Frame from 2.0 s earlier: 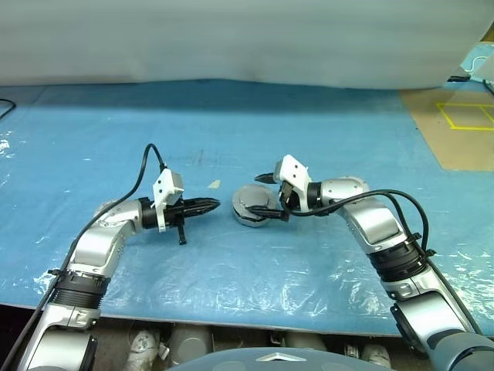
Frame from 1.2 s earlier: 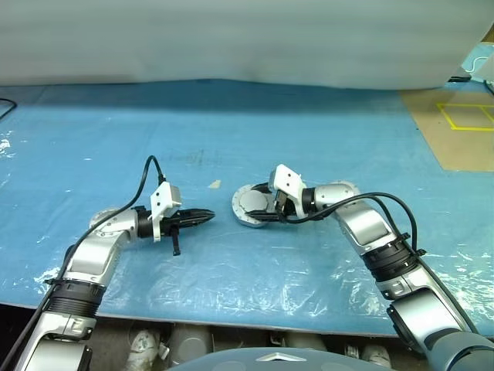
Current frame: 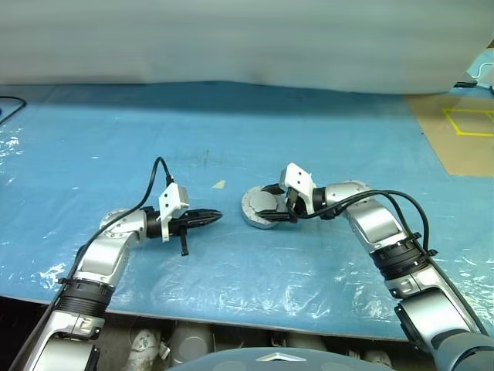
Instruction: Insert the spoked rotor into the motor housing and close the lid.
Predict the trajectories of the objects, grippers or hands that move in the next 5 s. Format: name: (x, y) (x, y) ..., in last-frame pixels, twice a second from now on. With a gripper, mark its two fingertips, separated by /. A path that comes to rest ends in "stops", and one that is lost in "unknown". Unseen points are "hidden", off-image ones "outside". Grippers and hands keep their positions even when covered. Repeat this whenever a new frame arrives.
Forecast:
gray round lid: (263, 204) (258, 202) (253, 200) (254, 202) (257, 203) (261, 205) (260, 205) (266, 206) (270, 205) (262, 196) (261, 196)
gray motor housing: (263, 210) (258, 208) (253, 206) (255, 209) (258, 209) (262, 212) (261, 211) (266, 212) (270, 210) (262, 202) (261, 202)
right gripper: (261, 189)/(255, 213) (257, 187)/(250, 209) (254, 185)/(244, 204) (254, 188)/(245, 210) (256, 188)/(248, 211) (260, 190)/(252, 214) (259, 190)/(252, 215) (263, 192)/(257, 216) (269, 190)/(262, 214) (262, 182)/(251, 201) (262, 182)/(250, 201)

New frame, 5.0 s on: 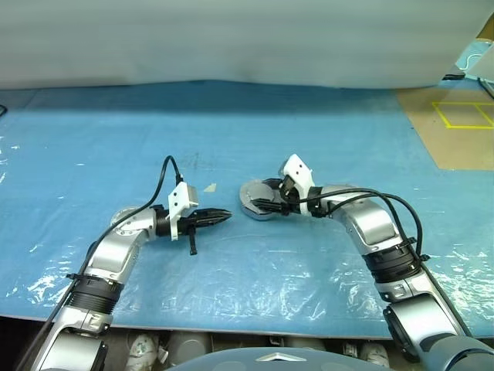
gray round lid: (261, 196) (260, 192) (268, 196) (268, 198) (268, 200) (268, 203) (269, 203) (267, 200) (256, 196) (257, 198) (264, 202)
right gripper: (262, 182)/(250, 201) (260, 178)/(249, 199) (269, 182)/(258, 202) (269, 183)/(258, 204) (269, 185)/(257, 205) (268, 187)/(257, 208) (268, 188)/(259, 211) (267, 186)/(256, 205) (257, 182)/(244, 198) (259, 182)/(247, 201) (265, 186)/(254, 207)

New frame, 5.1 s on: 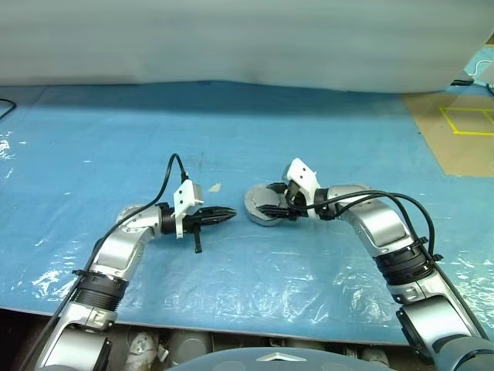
gray round lid: (266, 202) (269, 202) (268, 197) (268, 191) (268, 185) (271, 188) (273, 190) (272, 188) (269, 188) (271, 187) (275, 185)
gray motor housing: (266, 208) (269, 208) (268, 203) (267, 197) (267, 192) (269, 193) (271, 195) (269, 195) (269, 194) (271, 192) (273, 192)
right gripper: (266, 186)/(255, 208) (267, 188)/(259, 211) (268, 183)/(258, 203) (270, 178)/(257, 195) (272, 172)/(255, 186) (274, 174)/(259, 191) (277, 175)/(264, 192) (275, 174)/(262, 191) (272, 174)/(258, 191) (273, 173)/(259, 190) (278, 172)/(264, 186)

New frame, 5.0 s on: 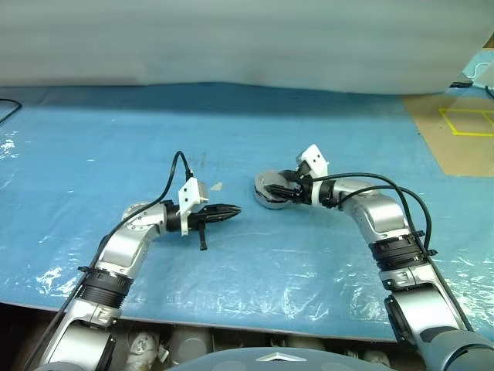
gray round lid: (275, 185) (276, 187) (278, 188) (280, 190) (280, 191) (278, 193) (276, 202) (271, 201) (273, 201) stops
gray motor housing: (273, 192) (275, 193) (278, 194) (280, 196) (280, 196) (278, 199) (276, 208) (271, 206) (273, 207) stops
left gripper: (241, 208)/(242, 210) (241, 208)/(242, 210) (242, 207)/(243, 210) (242, 207)/(243, 209) (242, 205)/(243, 208) (243, 199)/(244, 201) (247, 191)/(248, 193) (251, 195)/(252, 198) (256, 197)/(257, 199) (261, 198)/(262, 200) (264, 202)/(265, 205)
right gripper: (278, 172)/(264, 186) (279, 173)/(265, 189) (280, 175)/(267, 192) (282, 176)/(269, 195) (281, 178)/(269, 197) (280, 180)/(268, 198) (278, 188)/(266, 208) (273, 186)/(261, 206) (274, 187)/(262, 207) (277, 187)/(262, 210) (278, 186)/(261, 213)

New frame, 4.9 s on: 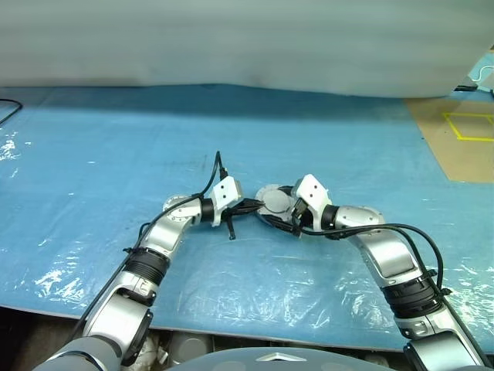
gray round lid: (276, 202) (276, 201) (279, 202) (279, 202) (274, 198) (272, 195) (269, 191) (264, 187) (253, 154) (240, 131) (230, 131)
gray motor housing: (276, 208) (276, 207) (279, 208) (279, 207) (274, 202) (272, 199) (269, 196) (265, 192) (254, 158) (241, 136) (230, 136)
left gripper: (264, 202)/(265, 205) (264, 202)/(265, 205) (266, 203)/(266, 206) (266, 203)/(266, 206) (262, 204)/(262, 206) (262, 202)/(262, 204) (254, 188)/(255, 190) (245, 170)/(246, 172) (219, 158)/(220, 161) (215, 145)/(216, 151) (223, 129)/(222, 148)
right gripper: (278, 188)/(261, 215) (279, 180)/(262, 207) (299, 192)/(301, 196) (284, 210)/(286, 216) (285, 199)/(286, 205) (284, 196)/(285, 202) (281, 192)/(281, 198) (276, 187)/(277, 193) (266, 154)/(267, 161) (255, 132)/(256, 139) (246, 132)/(247, 139)

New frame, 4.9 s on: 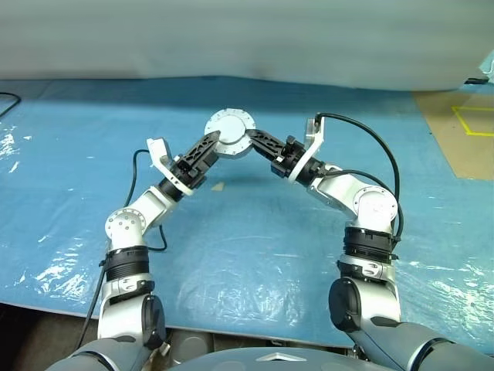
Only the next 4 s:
gray round lid: (230, 131) (228, 132) (212, 126) (196, 120) (167, 117) (154, 140) (151, 149) (147, 151) (140, 153)
gray motor housing: (231, 136) (228, 138) (212, 131) (196, 124) (168, 121) (154, 145) (152, 154) (147, 156) (141, 158)
left gripper: (220, 131)/(218, 151) (237, 124)/(234, 139) (216, 116)/(214, 131) (195, 108)/(195, 122) (163, 103)/(163, 117) (152, 125)/(149, 137) (105, 129)/(119, 126) (152, 120)/(174, 121) (205, 129)/(227, 143)
right gripper: (246, 131)/(248, 139) (245, 133)/(246, 141) (245, 129)/(247, 137) (246, 126)/(249, 133) (246, 124)/(249, 131) (245, 126)/(248, 132) (268, 128)/(271, 134) (301, 127)/(288, 138) (313, 124)/(289, 137)

